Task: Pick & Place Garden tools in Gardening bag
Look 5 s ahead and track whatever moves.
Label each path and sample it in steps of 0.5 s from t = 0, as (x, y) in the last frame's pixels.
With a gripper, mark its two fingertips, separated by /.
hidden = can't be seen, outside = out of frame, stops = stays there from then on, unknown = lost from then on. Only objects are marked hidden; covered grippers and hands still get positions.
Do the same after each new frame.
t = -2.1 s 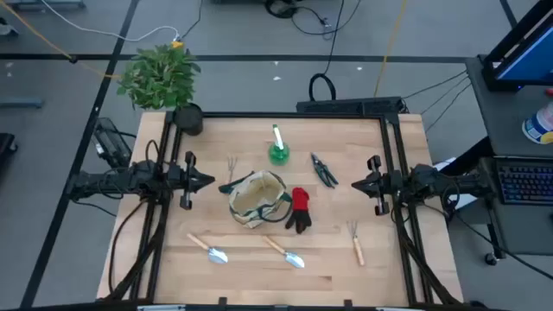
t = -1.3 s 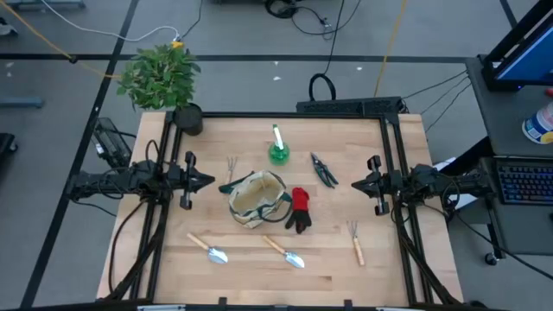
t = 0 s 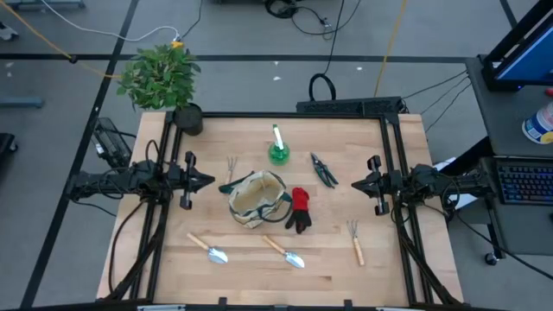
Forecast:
robot's right gripper: (348, 188)/(348, 188) (348, 188)/(348, 188) (348, 188)/(348, 188) (351, 176)/(351, 176) (356, 157)/(356, 157) (353, 160)/(353, 160) (329, 159)/(329, 159) (313, 152)/(314, 147) (288, 143)/(293, 129) (277, 139)/(285, 126) (275, 140)/(283, 128)

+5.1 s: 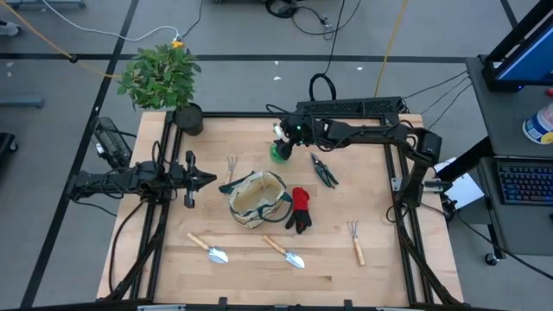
green spray bottle: (279, 148) (279, 147) (280, 146) (280, 148) (278, 155) (269, 173) (265, 180) (267, 183) (268, 187) stops
robot's right gripper: (275, 140)/(283, 128) (274, 135)/(279, 128) (276, 133)/(278, 131) (279, 124)/(280, 122) (286, 138)/(286, 135) (273, 158)/(273, 156) (265, 163)/(265, 160) (265, 169)/(265, 166) (263, 175)/(264, 172) stops

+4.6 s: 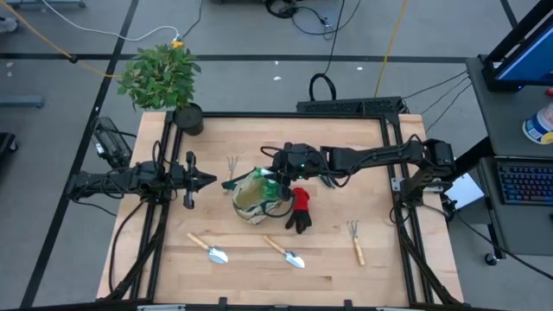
red and black glove: (299, 211) (299, 211) (299, 211) (299, 211) (299, 211) (299, 211) (298, 211) (297, 211) (298, 212) (311, 213) (311, 211)
robot's right gripper: (264, 175)/(265, 171) (264, 176)/(266, 169) (269, 181)/(270, 171) (321, 207)/(317, 197) (313, 207)/(308, 199) (308, 207)/(303, 199) (302, 205)/(297, 197) (302, 208)/(299, 201) (314, 207)/(313, 205) (325, 208)/(325, 207) (321, 206)/(321, 205)

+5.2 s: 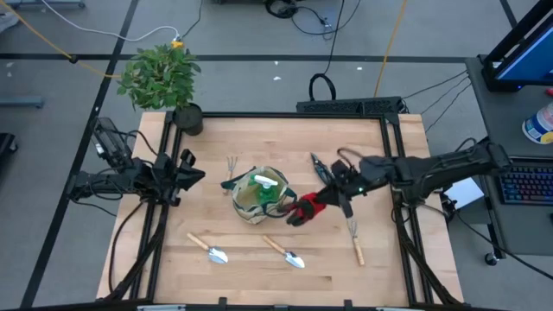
red and black glove: (304, 208) (284, 182) (277, 175) (274, 174) (273, 177) (273, 179) (275, 177) (274, 175) (273, 180) (259, 184) (255, 187)
robot's left gripper: (205, 173)/(205, 175) (205, 173)/(204, 175) (227, 177)/(226, 179) (259, 182)/(259, 185) (274, 185)/(274, 193) (273, 175)/(274, 189) (274, 173)/(274, 189) (278, 172)/(278, 187) (282, 180)/(282, 184) (265, 184)/(265, 188) (256, 188)/(257, 191)
robot's right gripper: (311, 199)/(311, 198) (292, 175)/(292, 174) (283, 170)/(283, 169) (283, 170)/(282, 170) (283, 174)/(283, 174) (284, 179)/(283, 179) (281, 173)/(281, 172) (278, 169)/(278, 168) (276, 171)/(276, 170) (280, 181)/(279, 178) (290, 182)/(289, 178)

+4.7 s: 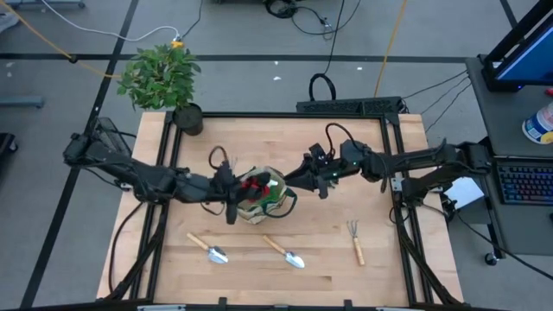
red and black glove: (254, 186) (255, 188) (257, 190) (258, 192) (256, 195) (251, 197) stops
robot's left gripper: (257, 187)/(258, 191) (255, 188)/(256, 191) (253, 192)/(255, 194) (252, 193)/(255, 198) (250, 189)/(255, 199) (248, 187)/(251, 198) (217, 187)/(222, 195) (206, 182)/(212, 191) (209, 188)/(215, 196) (213, 191)/(218, 198) (215, 181)/(221, 189)
robot's right gripper: (286, 182)/(284, 178) (290, 182)/(289, 178) (290, 182)/(289, 179) (290, 182)/(289, 178) (290, 182)/(289, 178) (290, 183)/(289, 179) (302, 178)/(302, 174) (318, 169)/(320, 165) (328, 165)/(331, 161) (334, 166)/(336, 161) (347, 158)/(349, 153)

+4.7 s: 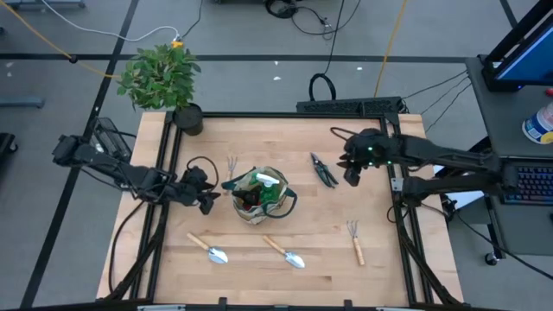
wooden-handled hand rake: (230, 175) (230, 175) (230, 175) (230, 175) (230, 175) (230, 175) (239, 170) (248, 164) (258, 159) (267, 162) (276, 164)
robot's left gripper: (215, 186)/(220, 194) (218, 180)/(224, 188) (221, 175)/(228, 182) (224, 178)/(231, 183) (222, 181)/(227, 184) (218, 187)/(220, 189) (204, 180)/(207, 181) (224, 157)/(226, 158) (261, 162)/(262, 162) (275, 168)/(277, 168) (277, 167)/(278, 167)
robot's right gripper: (338, 163)/(340, 158) (351, 159)/(353, 155) (350, 161)/(351, 157) (350, 159)/(351, 155) (349, 158)/(351, 154) (349, 158)/(351, 154) (349, 157)/(351, 153) (347, 149)/(348, 144) (319, 166)/(319, 159) (297, 175)/(297, 165) (291, 172)/(293, 160)

